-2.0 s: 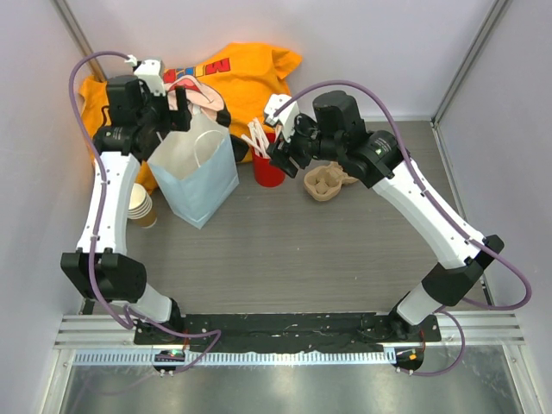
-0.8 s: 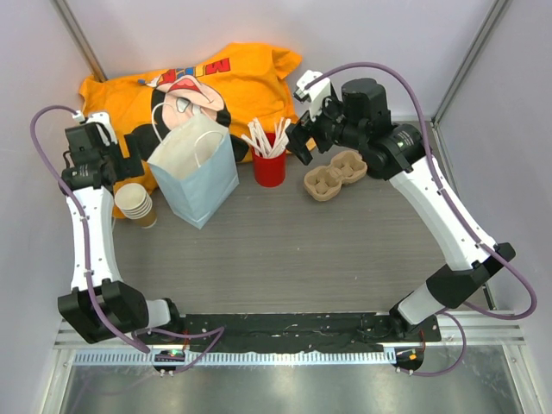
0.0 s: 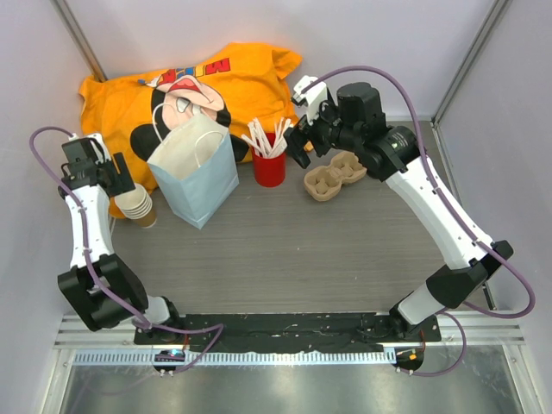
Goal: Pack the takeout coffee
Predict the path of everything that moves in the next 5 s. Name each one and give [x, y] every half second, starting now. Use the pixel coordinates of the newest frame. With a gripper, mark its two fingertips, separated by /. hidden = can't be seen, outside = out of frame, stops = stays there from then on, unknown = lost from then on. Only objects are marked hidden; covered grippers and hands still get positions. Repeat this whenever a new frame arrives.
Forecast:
brown paper cup: [135, 203] [135, 203] [135, 203] [138, 202] [139, 201] [140, 201] [140, 201] [140, 199] [138, 195] [131, 191] [123, 177]
robot's left gripper: [104, 194]/[129, 186] [111, 195]/[129, 189] [113, 196]/[128, 191] [117, 196]/[125, 194] [120, 198]/[123, 197] [116, 195]/[120, 194] [119, 198]/[122, 197] [121, 197]/[122, 197] [119, 192]/[119, 192] [113, 189]/[113, 189] [104, 180]/[104, 180]

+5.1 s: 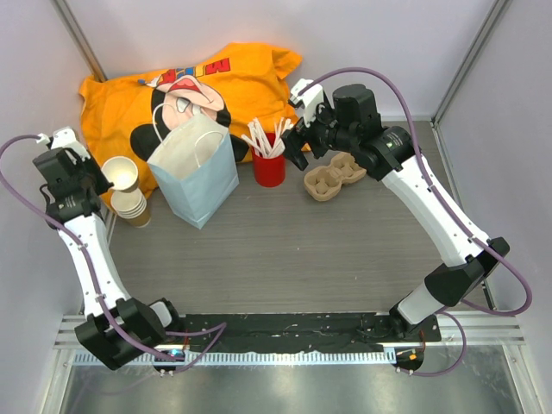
brown paper cup: [122, 174] [131, 153] [150, 140] [218, 135] [265, 194] [279, 228] [285, 233] [288, 239] stops
robot's left gripper: [102, 176]/[102, 176] [101, 154]/[102, 154] [125, 133]/[126, 133] [201, 123]/[201, 123] [257, 186]/[258, 186] [273, 212]/[273, 213] [279, 218]/[279, 218] [282, 223]/[283, 224] [273, 212]/[289, 228] [256, 168]/[280, 187] [252, 170]/[275, 190]
robot's right gripper: [284, 153]/[306, 126] [286, 143]/[310, 116] [315, 111]/[348, 92] [318, 108]/[352, 90] [312, 111]/[343, 95] [290, 124]/[314, 110] [287, 133]/[309, 120] [289, 133]/[313, 120] [349, 123]/[377, 118] [372, 144]/[399, 144] [386, 155]/[409, 158]

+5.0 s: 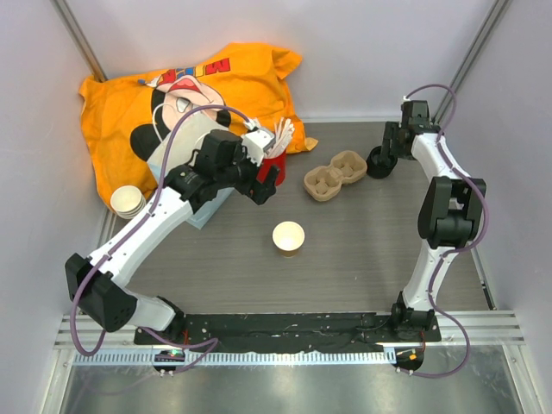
robot's right gripper: [386, 155]/[409, 158] [391, 161]/[404, 163] [393, 163]/[398, 164] stops

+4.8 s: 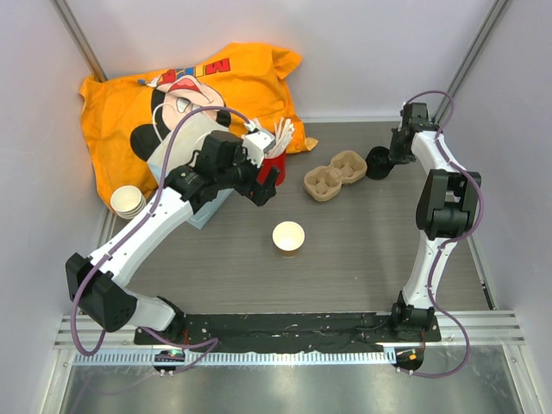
black cup lid: [380, 160] [380, 154] [374, 150] [355, 160] [346, 178] [346, 196] [348, 198] [348, 200] hidden [320, 173] [332, 169]
robot's left gripper: [252, 172]/[275, 192] [252, 172]/[275, 192] [250, 162]/[269, 190] [265, 153]/[269, 188] [312, 177]/[297, 204] [345, 184]/[328, 210] [345, 195]/[335, 209] [343, 200]/[340, 205] [332, 180]/[332, 189] [312, 170]/[317, 173] [330, 164]/[334, 162]
robot's right gripper: [394, 163]/[396, 163] [394, 157]/[396, 158] [394, 148]/[396, 148] [363, 160]/[365, 160] [356, 175]/[358, 175] [354, 192]/[356, 191] [355, 193]/[357, 193] [353, 197]/[358, 194] [380, 157]/[408, 147] [374, 184]/[401, 160] [335, 196]/[348, 170]

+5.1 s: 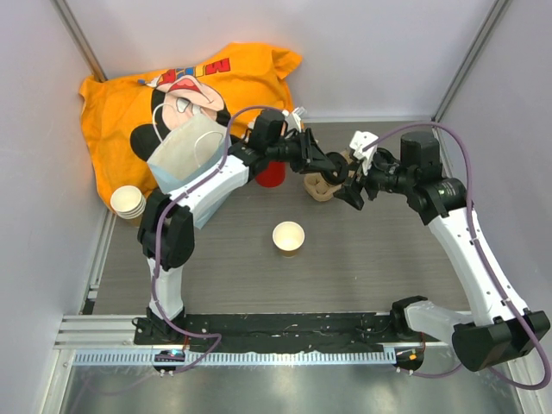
black cup lid: [335, 168] [335, 168] [335, 172] [335, 169] [335, 172] [335, 172] [335, 170] [342, 169] [348, 168] [353, 167] [357, 167]
robot's left gripper: [330, 168]/[334, 166] [332, 169]/[336, 166] [332, 172]/[335, 170] [332, 170]/[335, 168] [332, 173]/[336, 170] [333, 174]/[336, 171] [327, 172]/[342, 164] [273, 127]/[294, 138] [250, 210]/[260, 235] [254, 227]/[257, 253] [272, 230]/[273, 256]
robot's right gripper: [335, 192]/[347, 167] [337, 192]/[345, 173] [334, 196]/[340, 174] [332, 195]/[336, 177] [333, 187]/[335, 179] [334, 183]/[334, 181] [335, 180]/[336, 178] [342, 179]/[343, 176] [349, 177]/[350, 175] [354, 177]/[355, 174] [358, 176]/[359, 174]

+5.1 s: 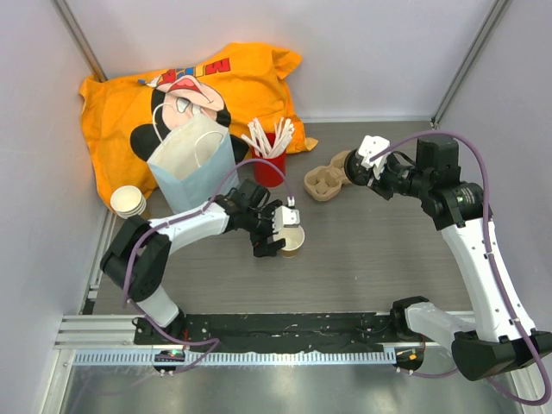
brown paper cup: [288, 239] [300, 235] [308, 231] stops
black cup lid: [357, 167] [358, 167] [360, 167] [355, 177] [336, 200] [317, 218] [310, 221] [309, 223] stops
robot's left gripper: [274, 228]/[276, 254] [287, 229]/[288, 252] [299, 221]/[302, 246] [272, 203]/[283, 229] [268, 198]/[283, 210] [272, 200]/[287, 205] [268, 198]/[286, 205] [264, 200]/[286, 209] stops
robot's right gripper: [358, 177]/[359, 175] [359, 176]/[360, 174] [361, 175]/[362, 173] [360, 181]/[361, 179] [330, 213]/[330, 211] [317, 228]/[317, 226] [310, 227]/[310, 225] [309, 228]/[309, 226] [310, 231]/[310, 229] stops

